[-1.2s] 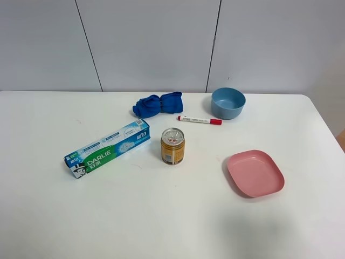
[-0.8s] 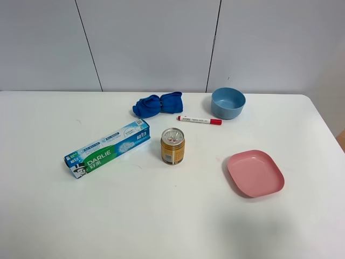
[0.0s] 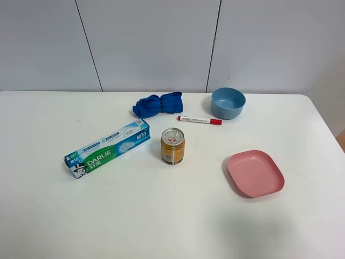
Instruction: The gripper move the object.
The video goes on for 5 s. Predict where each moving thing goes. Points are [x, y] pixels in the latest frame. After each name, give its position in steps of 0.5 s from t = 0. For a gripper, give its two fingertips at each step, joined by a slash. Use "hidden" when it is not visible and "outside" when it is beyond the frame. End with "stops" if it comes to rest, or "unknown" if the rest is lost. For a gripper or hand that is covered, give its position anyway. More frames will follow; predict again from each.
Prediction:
gold drink can: [172, 146] [172, 146] [172, 146] [172, 146] [172, 146] [172, 146] [172, 146] [172, 146] [172, 146] [138, 115] [105, 89]
black robot gripper: outside outside [72, 110]/[75, 96] [146, 120]/[149, 100] [169, 137]/[173, 120] [178, 146]/[184, 131] [183, 151]/[189, 137] [182, 156]/[189, 142] [181, 157]/[185, 142] [148, 122]/[150, 108] [114, 92]/[115, 78]

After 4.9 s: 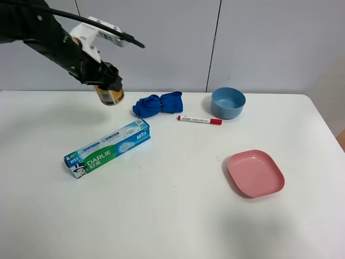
gold drink can: [108, 87] [88, 98] [91, 114] [92, 118] stops
black robot gripper: [117, 90]/[118, 76] [98, 101]/[101, 89] [101, 118]/[104, 106] [98, 108]/[100, 93] [80, 80]/[78, 60] [34, 66]/[29, 43] outside outside outside outside outside

